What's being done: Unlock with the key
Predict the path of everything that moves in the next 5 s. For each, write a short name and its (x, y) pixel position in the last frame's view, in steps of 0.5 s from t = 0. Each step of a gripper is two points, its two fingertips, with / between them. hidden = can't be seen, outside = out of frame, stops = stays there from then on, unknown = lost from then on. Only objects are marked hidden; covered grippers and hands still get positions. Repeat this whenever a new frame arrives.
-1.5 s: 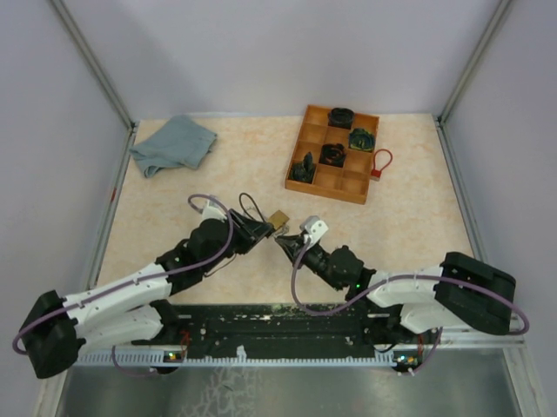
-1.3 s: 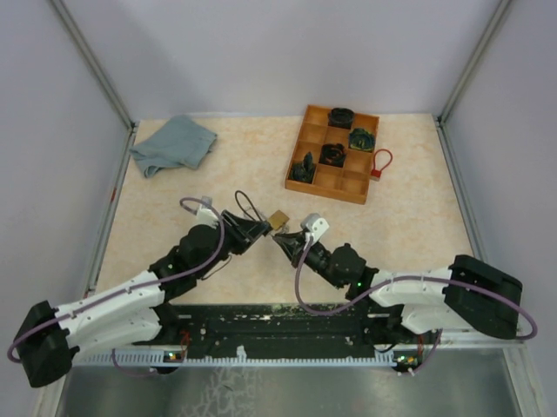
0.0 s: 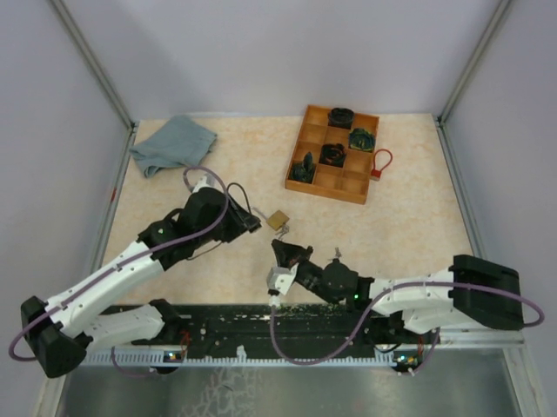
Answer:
small silver keys: (275, 242) (270, 241) (265, 239) stops
robot's left gripper: (250, 225)/(257, 219) (253, 234)/(261, 228) (255, 233)/(262, 225) (251, 230)/(258, 222) (254, 233)/(260, 225) (255, 234)/(261, 226) (254, 236)/(261, 228) (256, 236)/(263, 228) stops
robot's right gripper: (272, 241)/(272, 240) (268, 240)/(268, 240) (263, 240)/(263, 240) (262, 243)/(261, 243) (262, 241)/(262, 240) (264, 239)/(264, 239) (262, 240)/(262, 240) (260, 243)/(260, 243) (263, 240)/(263, 240) stops

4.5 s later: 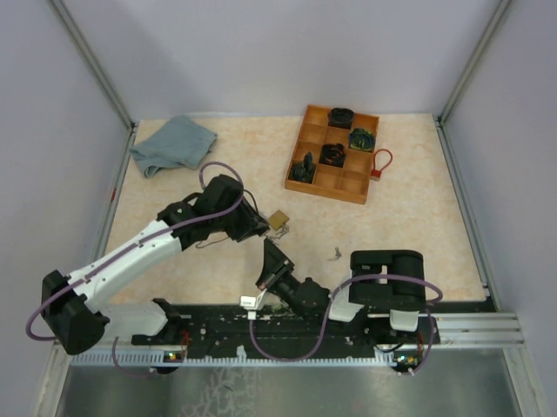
black cable padlock: (252, 212) (250, 212) (248, 213) (258, 211) (257, 216) (253, 221) (248, 227) (244, 236) (240, 245) (236, 253) (236, 253)
small silver keys: (267, 237) (266, 237) (265, 237) (271, 236) (271, 240) (269, 245) (269, 252) (271, 259) (273, 266) (275, 271) (275, 271)
robot's left gripper: (259, 231)/(267, 225) (257, 232)/(265, 226) (257, 233)/(265, 226) (268, 231)/(276, 225) (261, 237)/(270, 231) (259, 242)/(267, 236) (255, 246)/(264, 240) (254, 245)/(262, 239) (241, 257)/(250, 252) (236, 271)/(245, 267) (235, 270)/(256, 260)
robot's right gripper: (265, 239)/(265, 239) (263, 239)/(263, 238) (262, 239)/(261, 238) (268, 233)/(268, 233) (267, 242)/(266, 242) (267, 248)/(266, 247) (270, 256)/(269, 246) (270, 262)/(276, 242) (278, 253)/(289, 238) (282, 257)/(294, 244) (282, 262)/(294, 249)

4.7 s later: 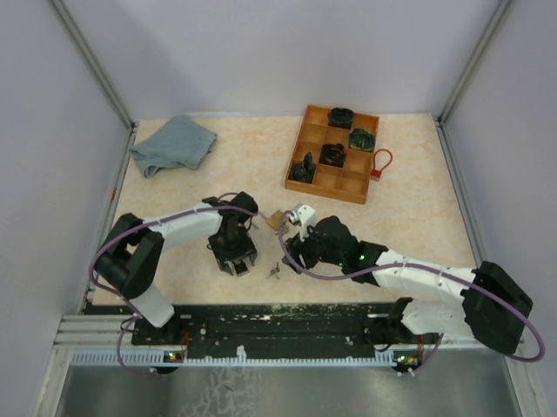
small silver keys: (275, 271) (275, 271) (275, 271) hidden hidden hidden hidden hidden (284, 234) stops
robot's left gripper: (232, 272)/(251, 264) (237, 260)/(260, 247) (220, 256)/(242, 242) (216, 266)/(234, 250) (215, 262)/(233, 246) (219, 257)/(235, 243) (241, 248)/(252, 244) (266, 233)/(275, 242) (274, 225)/(279, 240) (280, 231)/(282, 243) (284, 232)/(285, 241)
robot's right gripper: (283, 259)/(295, 247) (281, 267)/(291, 256) (270, 271)/(276, 261) (269, 277)/(273, 265) (272, 275)/(274, 265) (273, 267)/(273, 266) (280, 254)/(281, 253) (291, 234)/(292, 233) stops

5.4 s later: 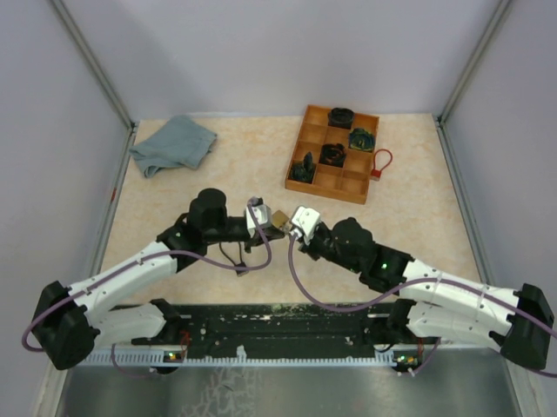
small silver keys: (285, 233) (285, 235) (287, 246) (289, 245) (290, 246) (291, 248) (291, 249) (289, 248) (290, 249) (295, 247) (301, 243)
robot's left gripper: (285, 235)/(285, 235) (282, 236)/(282, 236) (282, 243)/(282, 243) (285, 245)/(285, 245) (286, 243)/(286, 243) (286, 245)/(286, 245) (284, 246)/(284, 246) (284, 245)/(284, 245) (284, 247)/(284, 247) (281, 246)/(281, 251) (272, 219)/(287, 236)
robot's right gripper: (290, 232)/(291, 231) (288, 244)/(294, 232) (290, 241)/(296, 229) (286, 240)/(289, 231) (286, 249)/(287, 243) (286, 248)/(287, 244) (287, 249)/(287, 246) (285, 246)/(285, 244) (286, 246)/(286, 246) (290, 240)/(290, 240) (300, 239)/(301, 238)

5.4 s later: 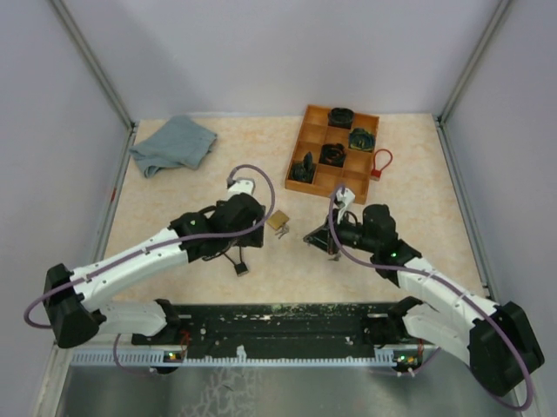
black cable padlock: (234, 255) (234, 255) (234, 255) (235, 255) (240, 244) (247, 229) (252, 226) (256, 222) stops
small silver keys: (306, 241) (308, 246) (307, 247) (306, 247) (296, 248) (285, 245) (277, 245) stops
robot's left gripper: (238, 231)/(262, 234) (225, 264)/(249, 256) (226, 269)/(245, 262) (234, 267)/(246, 263) (243, 258)/(252, 253) (255, 243)/(262, 236) (259, 238)/(264, 230) (262, 234)/(267, 226) stops
robot's right gripper: (305, 237)/(305, 237) (306, 241)/(306, 240) (305, 243)/(305, 243) (304, 244)/(305, 243) (294, 247)/(294, 247) (285, 242)/(286, 241) (277, 243)/(278, 242) stops

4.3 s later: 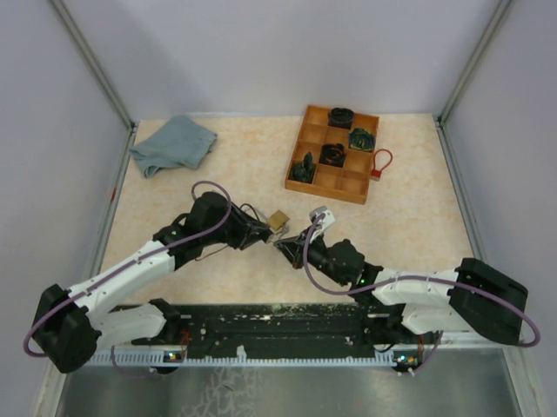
robot's right gripper: (275, 242)/(276, 241) (276, 240)/(276, 240) (276, 238)/(277, 238) (271, 238)/(272, 237) (267, 245)/(268, 244) (271, 239)/(272, 239) (270, 240)/(271, 240) (273, 244)/(273, 243) (270, 242)/(271, 242) (269, 243)/(270, 243) (264, 245)/(265, 245)

